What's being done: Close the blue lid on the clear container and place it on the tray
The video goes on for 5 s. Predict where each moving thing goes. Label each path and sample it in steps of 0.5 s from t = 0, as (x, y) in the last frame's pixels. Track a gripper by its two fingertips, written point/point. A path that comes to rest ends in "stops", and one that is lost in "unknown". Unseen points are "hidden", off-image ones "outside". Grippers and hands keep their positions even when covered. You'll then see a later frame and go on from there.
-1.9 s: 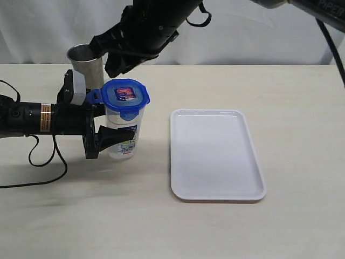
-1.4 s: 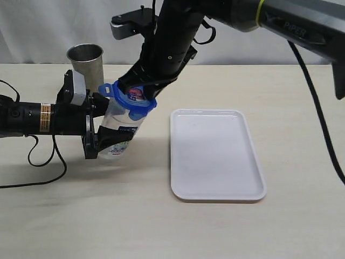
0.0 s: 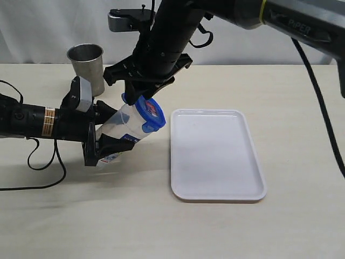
clear container with blue lid: (131, 126) (130, 127) (129, 126) (132, 109) (146, 101) (176, 106) (206, 111) (215, 107) (202, 99) (192, 90) (196, 92)
robot's left gripper: (129, 119)/(135, 146) (129, 119)/(135, 146) (128, 118)/(134, 144) (132, 106)/(139, 134) (152, 87)/(163, 114) (224, 64)/(242, 95) (216, 91)/(236, 116) (216, 112)/(232, 137) (204, 85)/(205, 119) (206, 84)/(178, 102) (209, 84)/(180, 100)
robot's right gripper: (127, 100)/(144, 96) (124, 107)/(141, 101) (125, 111)/(137, 102) (102, 44)/(111, 38) (169, 8)/(171, 6) (259, 57)/(262, 57) (241, 63)/(243, 62) (249, 58)/(251, 58) (253, 53)/(255, 52) (260, 42)/(262, 41) (261, 41)/(263, 41)

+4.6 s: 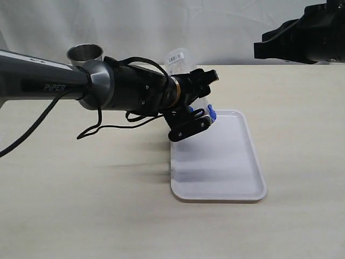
clear container with blue lid: (190, 87) (198, 93) (220, 90) (221, 112) (220, 118) stops
robot's left gripper: (207, 85)/(177, 99) (213, 83)/(189, 107) (222, 78)/(237, 107) (221, 111)/(235, 133) (217, 108)/(235, 137) (213, 110)/(228, 143) (205, 105)/(218, 138) (166, 97)/(177, 117) (81, 17)/(82, 18) outside outside
robot's right gripper: (260, 41)/(263, 41) (261, 41)/(263, 41) (265, 31)/(267, 31) (260, 38)/(262, 38) (258, 41)/(260, 41) (257, 42)/(259, 41) (255, 44)/(258, 44) (255, 45)/(257, 45) (299, 21)/(302, 21) outside outside

